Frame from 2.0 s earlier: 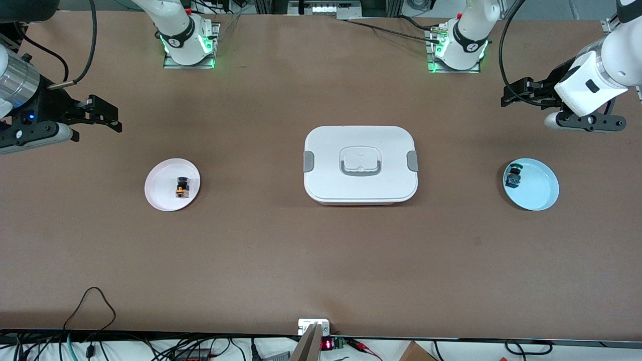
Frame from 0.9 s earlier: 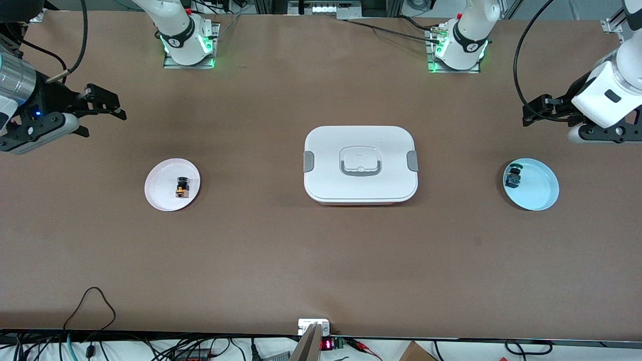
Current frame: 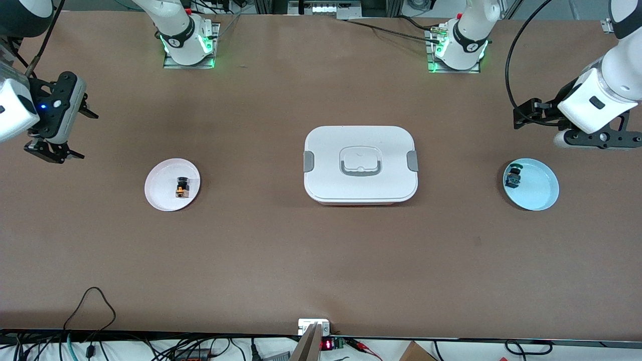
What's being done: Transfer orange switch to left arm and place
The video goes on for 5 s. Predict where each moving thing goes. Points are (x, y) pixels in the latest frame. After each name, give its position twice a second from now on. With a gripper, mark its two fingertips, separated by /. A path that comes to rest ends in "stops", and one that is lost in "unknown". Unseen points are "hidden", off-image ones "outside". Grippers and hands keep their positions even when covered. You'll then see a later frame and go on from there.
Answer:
orange and black switch: (183, 188) (183, 188) (183, 188) (183, 188) (183, 188) (183, 188) (183, 188) (183, 188) (176, 187) (162, 187) (133, 176)
robot's right gripper: (81, 156)/(94, 119) (121, 168)/(126, 135) (161, 180)/(163, 153) (173, 191)/(175, 165) (179, 198)/(181, 173) (179, 199)/(181, 174) (181, 200)/(182, 175) (180, 202)/(181, 178) (181, 200)/(182, 182) (169, 199)/(170, 180) (133, 183)/(134, 159)

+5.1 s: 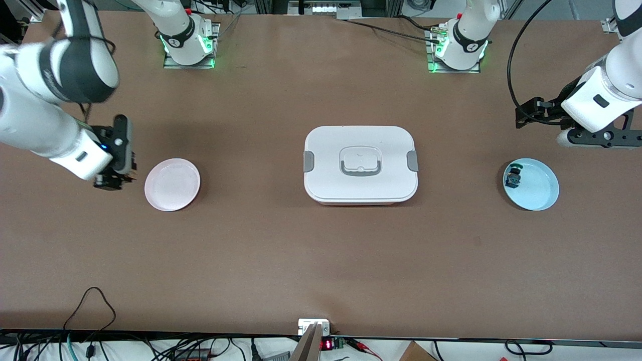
orange and black switch: (126, 172) (103, 155) (113, 145) (147, 140) (178, 138) (205, 138) (232, 138) (281, 140) (315, 141) (326, 142) (334, 142)
robot's left gripper: (518, 125)/(559, 126) (519, 125)/(559, 127) (519, 125)/(560, 127) (519, 127)/(560, 128) (505, 125)/(542, 129) (468, 118)/(491, 128) (427, 130)/(432, 147) (365, 130)/(369, 146) (337, 131)/(341, 142) (331, 130)/(334, 139) (327, 135)/(329, 140)
robot's right gripper: (125, 179)/(126, 154) (90, 160)/(93, 132) (102, 159)/(102, 131) (147, 153)/(145, 125) (184, 148)/(178, 121) (208, 144)/(200, 119) (233, 146)/(226, 119) (294, 153)/(289, 124) (325, 153)/(323, 123) (339, 154)/(338, 124) (342, 156)/(341, 126)

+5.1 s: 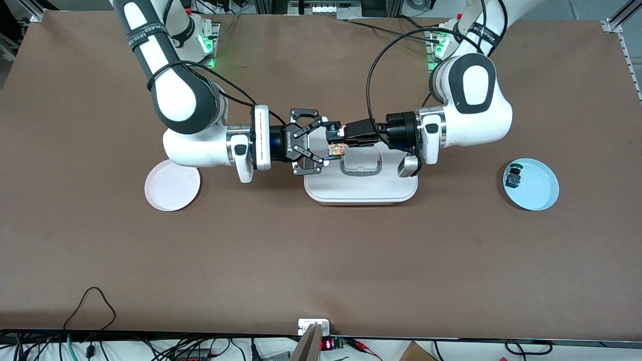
orange and black switch: (335, 142) (335, 142) (337, 143) (382, 157) (429, 171) (475, 185) hidden (549, 194) (539, 187) stops
robot's left gripper: (327, 136)/(329, 140) (327, 136)/(329, 140) (329, 136)/(331, 141) (365, 144)/(370, 151) (425, 159)/(433, 168) (477, 174)/(484, 184) (540, 184)/(544, 195) (557, 190)/(559, 201) (539, 182)/(540, 192) stops
robot's right gripper: (342, 156)/(341, 126) (341, 158)/(340, 125) (299, 169)/(294, 128) (194, 149)/(182, 108) (177, 142)/(163, 102) (133, 126)/(127, 83) (61, 94)/(86, 60) (58, 90)/(98, 72) (80, 107)/(117, 92) (86, 122)/(122, 108) (73, 134)/(113, 120)

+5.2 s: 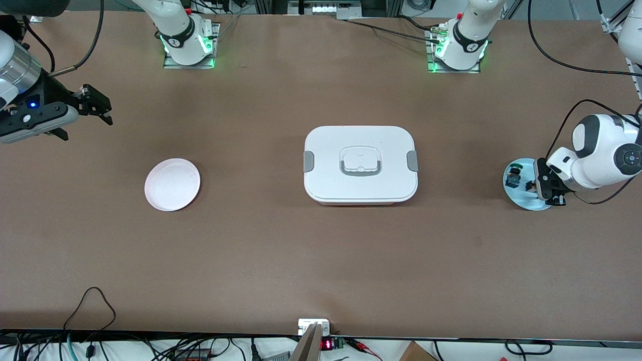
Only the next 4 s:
robot's left gripper: (537, 182)/(539, 197) (541, 177)/(545, 203) (540, 153)/(549, 182) (525, 140)/(546, 164) (507, 134)/(536, 149) (506, 133)/(538, 143) (517, 142)/(554, 147) (530, 144)/(568, 144) (522, 136)/(560, 137)
robot's right gripper: (68, 137)/(108, 123) (79, 145)/(118, 134) (88, 145)/(127, 136) stops

